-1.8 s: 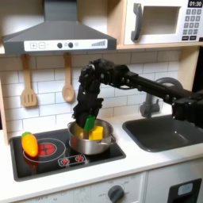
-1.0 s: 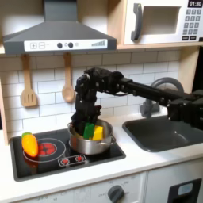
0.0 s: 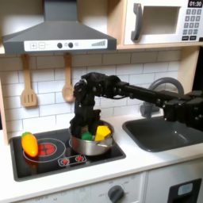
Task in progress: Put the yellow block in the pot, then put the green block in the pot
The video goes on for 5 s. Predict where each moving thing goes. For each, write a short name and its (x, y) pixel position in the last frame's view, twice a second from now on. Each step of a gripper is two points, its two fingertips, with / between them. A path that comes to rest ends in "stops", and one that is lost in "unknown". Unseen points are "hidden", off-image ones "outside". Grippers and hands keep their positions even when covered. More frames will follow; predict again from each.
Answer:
gripper: (77, 136)/(89, 130) (76, 118)/(89, 112) (71, 117)/(85, 111) (69, 120)/(83, 114) (57, 120)/(72, 113) (45, 122)/(62, 115) (52, 139)/(69, 131) (57, 141)/(75, 134) (59, 143)/(77, 135) (65, 147)/(74, 143) (75, 147)/(76, 147)

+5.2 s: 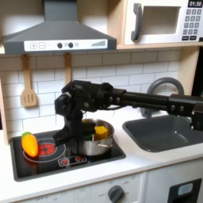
gripper: (76, 147)/(76, 147) (76, 148)/(76, 148) (76, 152)/(76, 152) (76, 154)/(76, 154) (75, 155)/(75, 155) (77, 155)/(77, 155) (76, 153)/(76, 153) (77, 153)/(77, 153) (77, 153)/(77, 153) (78, 152)/(78, 152) (77, 149)/(77, 149)

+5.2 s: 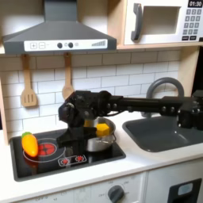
gripper: (77, 148)/(77, 148) (79, 145)/(79, 145) (78, 145)/(78, 145) (73, 149)/(73, 149) (74, 153)/(74, 153) (81, 155)/(81, 155) (81, 155)/(81, 155) (80, 155)/(80, 155) (79, 156)/(79, 156) (79, 156)/(79, 156) (79, 148)/(79, 148)

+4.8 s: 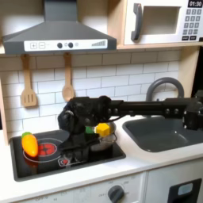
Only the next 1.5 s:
gripper: (81, 155)/(81, 155) (76, 139)/(76, 139) (70, 138)/(77, 135) (64, 140)/(83, 133)

